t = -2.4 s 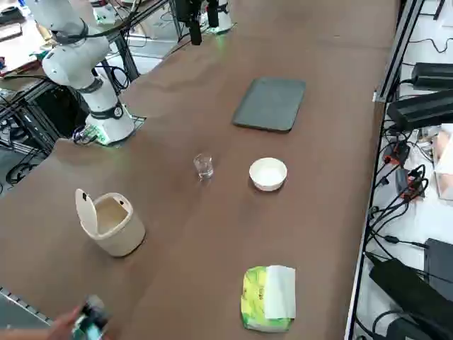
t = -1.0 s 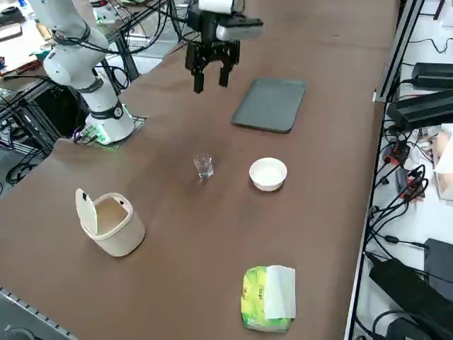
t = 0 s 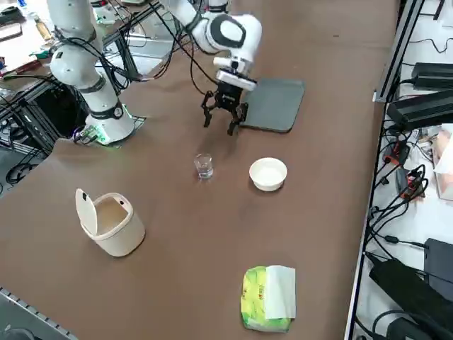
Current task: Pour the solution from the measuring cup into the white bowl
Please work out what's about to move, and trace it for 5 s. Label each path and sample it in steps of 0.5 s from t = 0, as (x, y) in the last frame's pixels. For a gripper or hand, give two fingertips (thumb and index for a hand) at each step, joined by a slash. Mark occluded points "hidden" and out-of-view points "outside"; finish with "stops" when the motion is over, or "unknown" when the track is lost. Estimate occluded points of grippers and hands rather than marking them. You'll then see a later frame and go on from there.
clear measuring cup: (204, 166) (204, 166) (204, 166) (204, 166) (204, 166) (204, 166) (211, 160) (219, 151) (230, 143) (248, 135) (255, 135)
gripper: (205, 127)/(229, 135) (206, 144)/(228, 152) (205, 151)/(226, 159) (201, 156)/(221, 165) (195, 162)/(215, 171) (194, 165)/(212, 174) (195, 167)/(211, 174) (205, 158)/(222, 165) (219, 144)/(238, 150) (236, 137)/(257, 141) (253, 138)/(274, 140)

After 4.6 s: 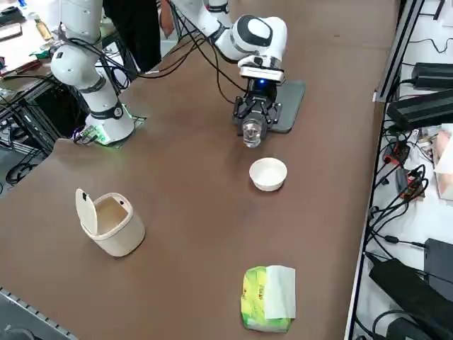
clear measuring cup: (252, 133) (256, 136) (260, 138) (265, 141) (266, 140) (266, 141) (267, 141) (268, 141) (270, 141) (272, 140) (271, 137)
human hand: (162, 28)/(167, 38) outside outside outside (19, 170)/(17, 179) (47, 142)/(46, 151) (101, 85)/(105, 95) (129, 57)/(134, 67) outside outside outside
gripper: (241, 136)/(262, 140) (255, 138)/(275, 140) (257, 142)/(278, 144) (253, 146)/(273, 149) (254, 144)/(274, 147) (256, 143)/(276, 145) (256, 145)/(276, 145) (258, 145)/(278, 144) (262, 142)/(283, 140) (263, 137)/(285, 135) (266, 136)/(286, 134)

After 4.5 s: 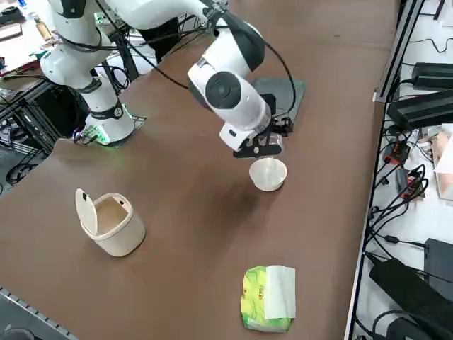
clear measuring cup: (272, 140) (271, 137) (271, 135) (268, 130) (265, 126) (246, 133) (221, 143) (209, 154) (204, 162) (208, 163) (209, 165)
gripper: (263, 137)/(285, 135) (266, 136)/(286, 134) (264, 136)/(284, 136) (260, 136)/(281, 134) (253, 130)/(275, 131) (233, 138)/(253, 145) (207, 146)/(225, 155) (196, 156)/(213, 163) (192, 163)/(209, 170) (198, 163)/(215, 170) (201, 166)/(217, 172)

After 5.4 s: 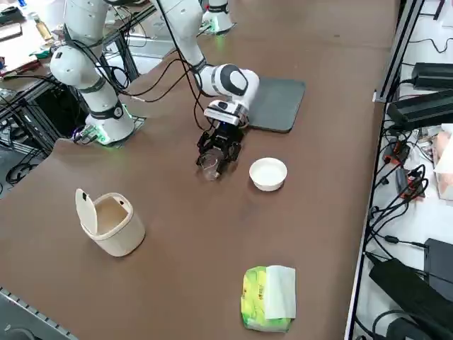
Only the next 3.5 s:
gripper: (199, 165)/(219, 173) (203, 163)/(224, 171) (212, 150)/(234, 158) (218, 123)/(242, 130) (222, 93)/(247, 98) (220, 89)/(242, 84) (214, 82)/(230, 65) (214, 38)/(229, 22)

